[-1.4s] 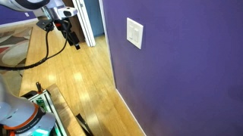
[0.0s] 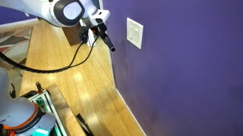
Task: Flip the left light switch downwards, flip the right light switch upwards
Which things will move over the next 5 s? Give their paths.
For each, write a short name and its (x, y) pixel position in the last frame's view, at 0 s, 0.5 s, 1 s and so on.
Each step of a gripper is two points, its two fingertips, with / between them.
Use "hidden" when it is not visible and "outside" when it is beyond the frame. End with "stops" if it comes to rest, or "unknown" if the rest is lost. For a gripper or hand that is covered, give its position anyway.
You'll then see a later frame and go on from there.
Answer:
gripper: (114, 51)/(110, 45) (119, 49)/(115, 43) (121, 45)/(118, 41) (122, 41)/(122, 41) (125, 38)/(125, 38) (126, 38)/(126, 37) (127, 39)/(127, 38) (129, 38)/(129, 38) (130, 38)/(130, 38) (128, 40)/(128, 40) (125, 43)/(125, 43)

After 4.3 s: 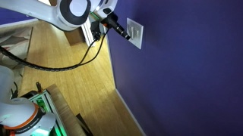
gripper: (129, 39)/(129, 39) (126, 43)/(126, 43) (126, 40)/(125, 40) (129, 37)/(129, 37) (131, 35)/(131, 35) (133, 35)/(133, 35) (134, 34)/(134, 34) (134, 33)/(134, 33) (135, 32)/(135, 32) (135, 32)/(135, 32) (133, 37)/(128, 35)

